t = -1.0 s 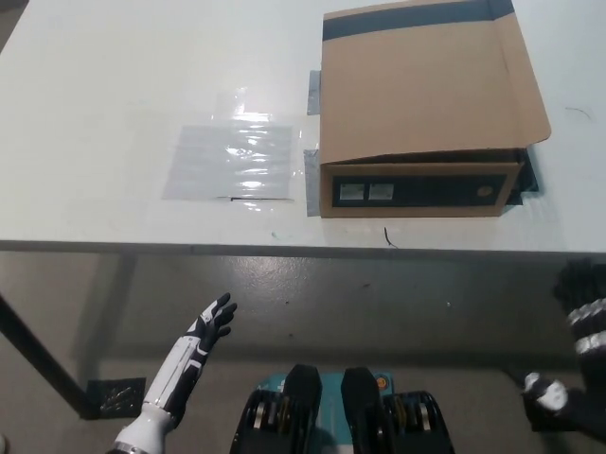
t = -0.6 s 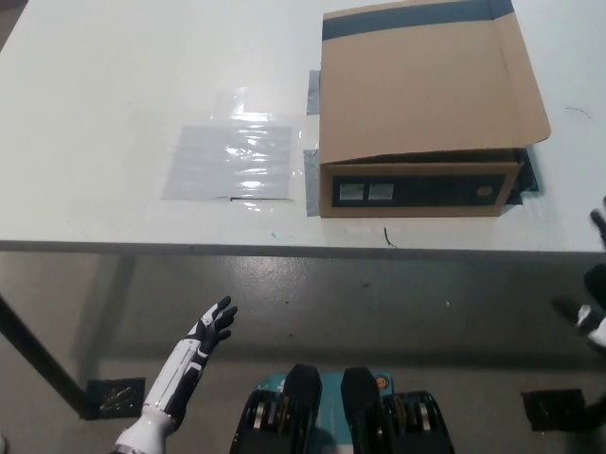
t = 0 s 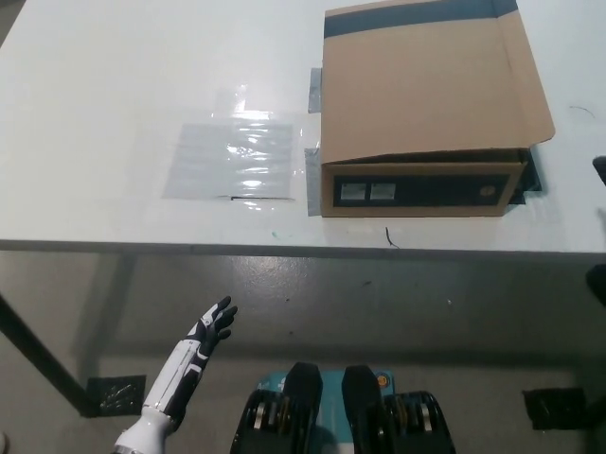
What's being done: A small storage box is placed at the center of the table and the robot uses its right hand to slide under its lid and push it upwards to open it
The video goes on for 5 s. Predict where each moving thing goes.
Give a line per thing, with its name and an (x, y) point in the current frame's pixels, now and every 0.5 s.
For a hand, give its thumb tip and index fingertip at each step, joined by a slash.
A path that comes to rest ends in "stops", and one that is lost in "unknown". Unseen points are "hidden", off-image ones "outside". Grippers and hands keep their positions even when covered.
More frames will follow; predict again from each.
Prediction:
right robot hand: (597, 161)/(604, 131) (561, 149)/(593, 113) (552, 125)/(581, 96) (545, 116)/(563, 98) (536, 112)/(547, 100) (528, 107)/(539, 96) (549, 103)/(562, 91) (552, 109)/(567, 100) (559, 94)/(551, 95) (552, 87)/(548, 80) (533, 83)/(531, 76)

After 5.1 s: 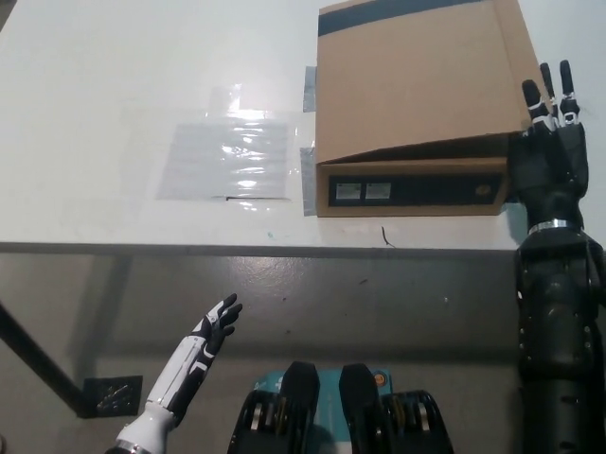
brown cardboard box lid: (428, 72) (428, 58) (423, 45) (372, 43) (269, 67) (229, 102) (237, 106) (212, 67) (217, 72) stops
left robot hand: (207, 319)/(235, 294) (207, 318)/(235, 293) (209, 316)/(237, 291) (211, 314)/(239, 289) (213, 312)/(242, 289) (218, 307)/(247, 284) (224, 301)/(254, 278) (224, 302)/(255, 280) (223, 306)/(253, 285) stops
right robot hand: (528, 82)/(526, 76) (524, 60)/(524, 45) (452, 58)/(467, 39) (355, 67)/(382, 47) (259, 103)/(289, 60) (207, 168)/(233, 84) (213, 183)/(213, 94) (226, 59)/(260, 0) outside (566, 291)/(604, 236) (510, 428)/(565, 339)

